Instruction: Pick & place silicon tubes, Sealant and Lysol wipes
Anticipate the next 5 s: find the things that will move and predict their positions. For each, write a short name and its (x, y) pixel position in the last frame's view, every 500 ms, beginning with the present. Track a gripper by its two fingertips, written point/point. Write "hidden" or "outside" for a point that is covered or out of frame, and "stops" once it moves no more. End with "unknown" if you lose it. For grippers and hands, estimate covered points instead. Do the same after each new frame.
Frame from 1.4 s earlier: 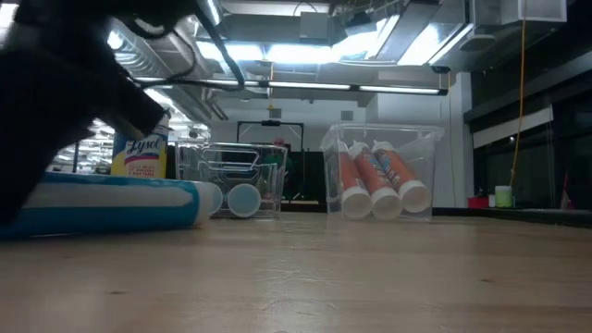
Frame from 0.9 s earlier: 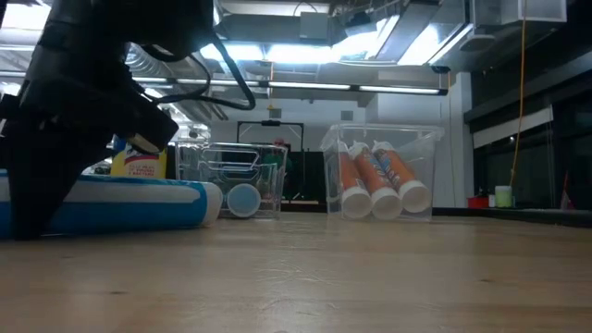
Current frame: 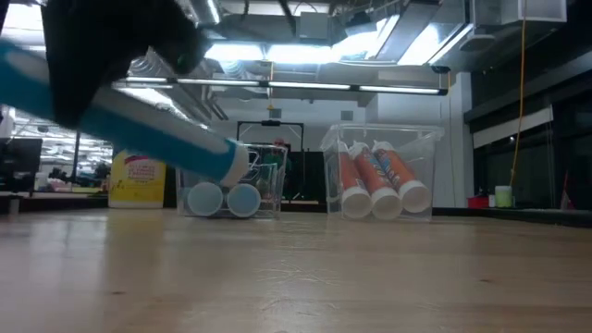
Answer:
blue sealant tube with white ends: (102, 117) (177, 96) (252, 75) (263, 93) (254, 116) (252, 147) (252, 158) (256, 166) (261, 173) (265, 180) (265, 180)
robot's left gripper: (73, 134)/(71, 131) (178, 69)/(188, 64) (228, 89)/(245, 87) (250, 105)/(269, 102) (240, 129)/(263, 126) (238, 155)/(262, 151) (239, 166)/(263, 161) (251, 164)/(279, 156) (253, 164)/(285, 153) (256, 151)/(287, 138) (258, 93)/(282, 78)

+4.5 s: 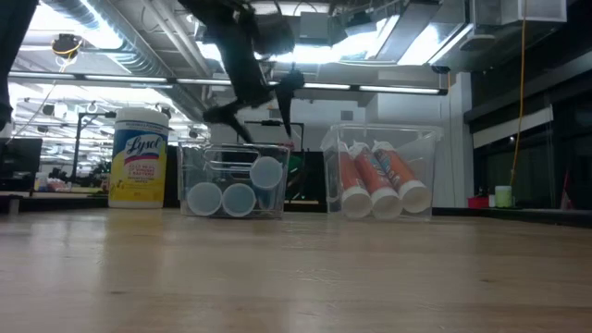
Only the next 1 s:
robot's left gripper: (256, 151)/(287, 138) (258, 93)/(282, 78) (268, 78)/(276, 72)

